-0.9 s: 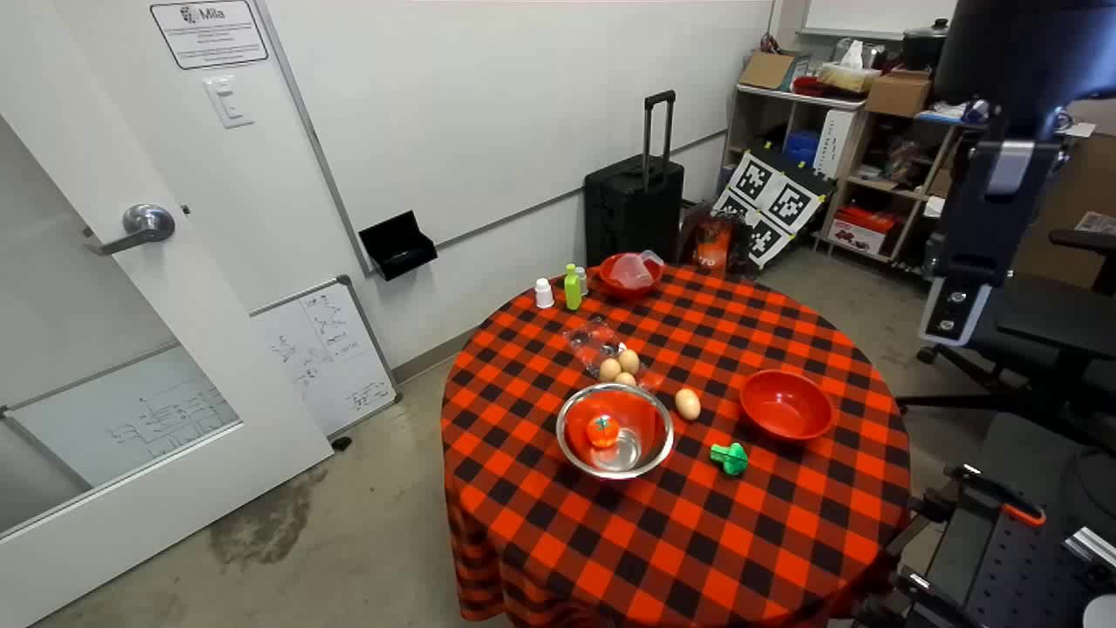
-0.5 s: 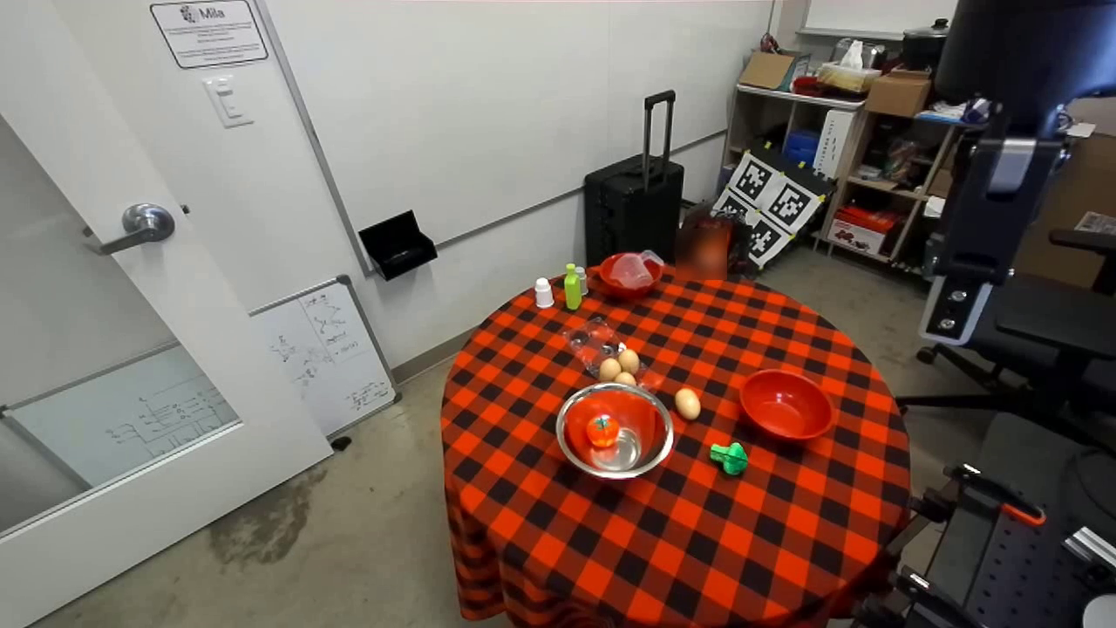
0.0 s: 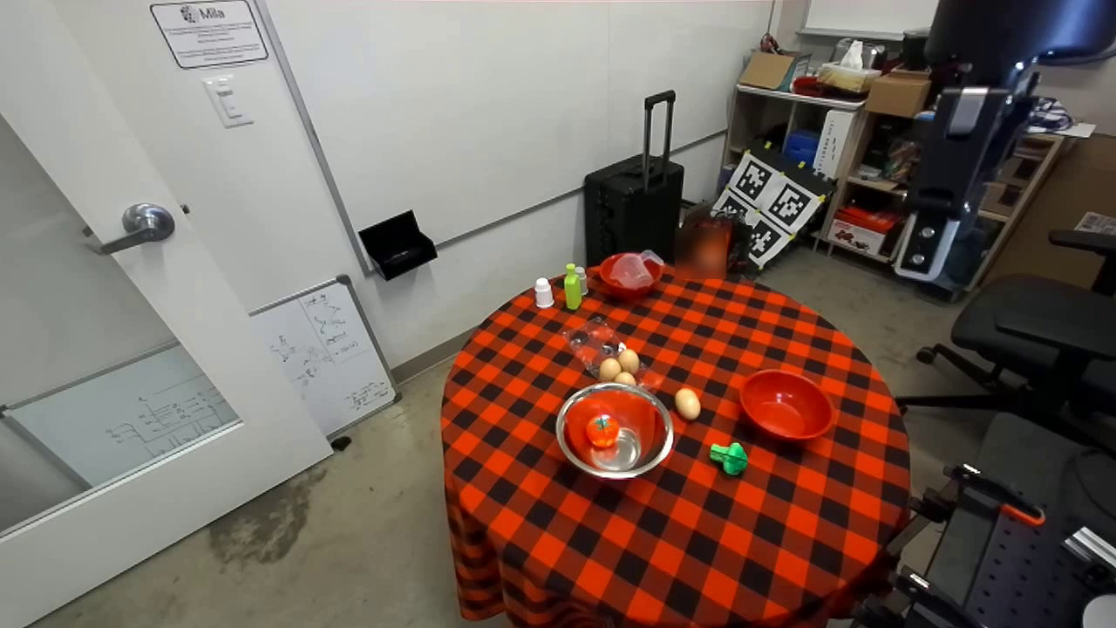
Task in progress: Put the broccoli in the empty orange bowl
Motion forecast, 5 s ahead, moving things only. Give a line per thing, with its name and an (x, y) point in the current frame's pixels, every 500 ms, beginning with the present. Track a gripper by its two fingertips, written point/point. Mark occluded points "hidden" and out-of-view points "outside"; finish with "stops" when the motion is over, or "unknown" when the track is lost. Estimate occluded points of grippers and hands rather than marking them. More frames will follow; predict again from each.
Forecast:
gripper: (943, 229)/(908, 266) (887, 224)/(846, 248) (838, 295)/(799, 330) (817, 342)/(784, 388) (814, 380)/(798, 437) (787, 390)/(777, 445) (769, 405)/(753, 454) (760, 414)/(745, 461) (766, 413)/(751, 460) (749, 423)/(737, 469) (750, 438)/(739, 483)

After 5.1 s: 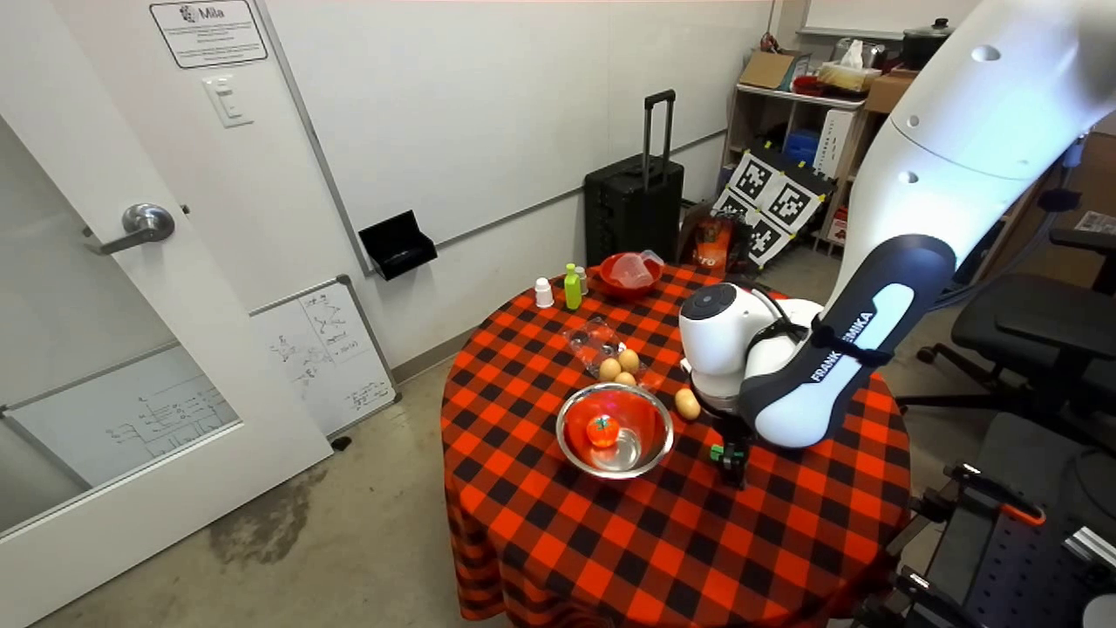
green toy broccoli: (729, 459) (729, 459) (729, 459) (722, 456) (718, 441) (750, 401) (783, 394) (784, 398) (785, 402) (788, 407) (791, 411)
gripper: (749, 441)/(739, 485) (743, 445)/(735, 489) (740, 455)/(734, 486) (740, 462)/(736, 479) (735, 449)/(732, 465) (768, 411)/(762, 425) (803, 406)/(795, 419) (811, 419)/(802, 432) (801, 411)/(791, 423) (805, 391)/(780, 419) (806, 380)/(778, 411)

